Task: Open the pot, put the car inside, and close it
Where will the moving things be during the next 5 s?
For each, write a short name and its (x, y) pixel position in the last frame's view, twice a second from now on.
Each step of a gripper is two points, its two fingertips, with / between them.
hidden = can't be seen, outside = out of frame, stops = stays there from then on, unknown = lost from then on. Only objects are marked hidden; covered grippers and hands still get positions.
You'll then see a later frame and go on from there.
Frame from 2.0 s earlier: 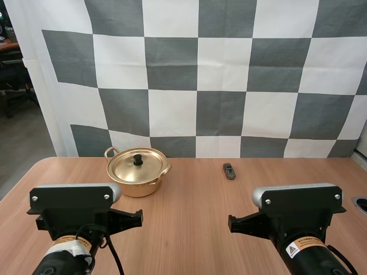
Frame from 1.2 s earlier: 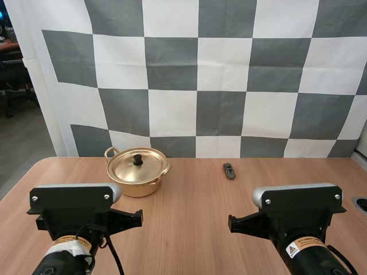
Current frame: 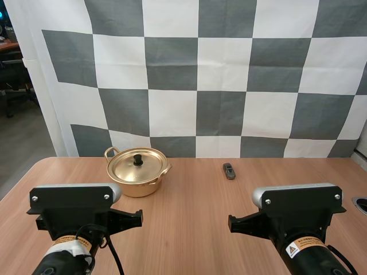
robot's left gripper: (106, 194)/(106, 194) (106, 194)/(106, 194) (107, 194)/(107, 194) (94, 131)/(94, 131) (65, 18)/(65, 18) (87, 16)/(87, 16) (105, 44)/(105, 44) (124, 141)/(124, 141) (113, 129)/(136, 139) (126, 136)/(149, 141) (127, 151)/(148, 156)
robot's right gripper: (261, 195)/(261, 195) (260, 195)/(260, 195) (261, 191)/(261, 191) (273, 157)/(273, 157) (300, 57)/(300, 57) (274, 50)/(274, 50) (264, 65)/(264, 65) (261, 92)/(261, 92) (260, 93)/(260, 93) stops

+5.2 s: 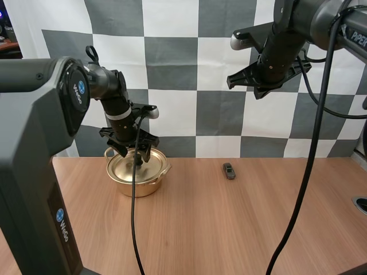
gold lid with black knob: (137, 165) (136, 165) (132, 161) (134, 126) (136, 44) (129, 19) (127, 24) stops
gold two-handled pot: (138, 172) (137, 173) (132, 173) (128, 172) stops
robot's left gripper: (127, 155)/(149, 160) (132, 161)/(153, 165) (125, 163)/(135, 165) (131, 118)/(141, 119) (138, 35)/(151, 35) outside (115, 11)/(132, 13) stops
robot's right gripper: (259, 95)/(259, 95) (259, 94)/(259, 94) (259, 94)/(259, 94) (258, 94)/(258, 94) (248, 143)/(248, 143) (242, 145)/(242, 145) (228, 154)/(242, 150) (220, 157)/(242, 148) (220, 168)/(241, 160) (223, 174)/(243, 167) (219, 179)/(239, 171)

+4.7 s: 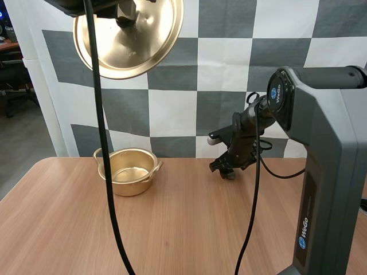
gold lid with black knob: (128, 25) (128, 25) (127, 25) (116, 18) (69, 0) (40, 0) (25, 0) (16, 0) stops
dark grey toy car: (229, 171) (228, 171) (227, 167) (225, 143) (203, 125) (158, 125) (139, 141) (128, 155) (129, 166) (129, 170) (130, 171)
robot's left gripper: (115, 11)/(132, 13) (115, 11)/(132, 13) (114, 11)/(131, 13) (108, 1)/(126, 4) outside outside outside outside outside outside outside
robot's right gripper: (222, 179)/(241, 171) (216, 179)/(235, 172) (222, 173)/(231, 170) (222, 135)/(231, 132) (193, 125)/(203, 122) (150, 125)/(159, 120) (136, 145)/(144, 140) (117, 156)/(125, 150) (122, 168)/(130, 162) (124, 174)/(131, 168) (124, 173)/(131, 167)

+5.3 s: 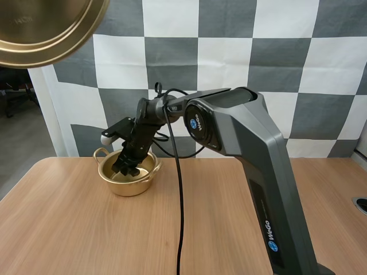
gold lid with black knob: (13, 0) (13, 0) (13, 0) (50, 49) (86, 98) (116, 139) (120, 149) (123, 159) (127, 161) (127, 162) (127, 165)
dark grey toy car: (130, 170) (127, 177) (127, 177) (127, 177) (127, 177) (127, 177) hidden hidden (127, 179) hidden hidden
robot's left gripper: outside outside outside (14, 24)/(38, 35) (98, 90)/(110, 95) (116, 134)/(125, 138) (120, 141)/(128, 145) (124, 152)/(132, 156) (124, 154)/(132, 157) (127, 150)/(135, 153) (121, 153)/(137, 160)
robot's right gripper: (124, 173)/(132, 166) (118, 169)/(131, 158) (116, 152)/(131, 137) (174, 78)/(195, 68) (251, 11)/outside outside outside outside outside stops

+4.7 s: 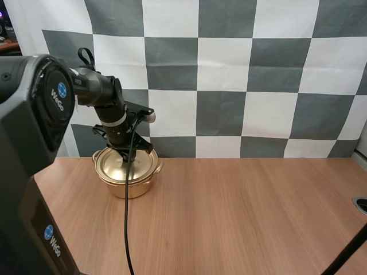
robot's left gripper: (126, 154)/(134, 158) (119, 152)/(138, 161) (117, 142)/(138, 152) (114, 136)/(133, 150) (110, 83)/(111, 83) (79, 8)/(79, 8) (76, 51)/(77, 51) (69, 86)/(69, 86) (107, 187)/(107, 187) (108, 192)/(108, 192) (108, 192)/(108, 192)
robot's right gripper: outside outside outside outside outside (274, 21)/(275, 21) (276, 64)/(276, 64) (251, 116)/(251, 116) (255, 144)/(256, 144) (262, 177)/(262, 177) (260, 185)/(261, 185)

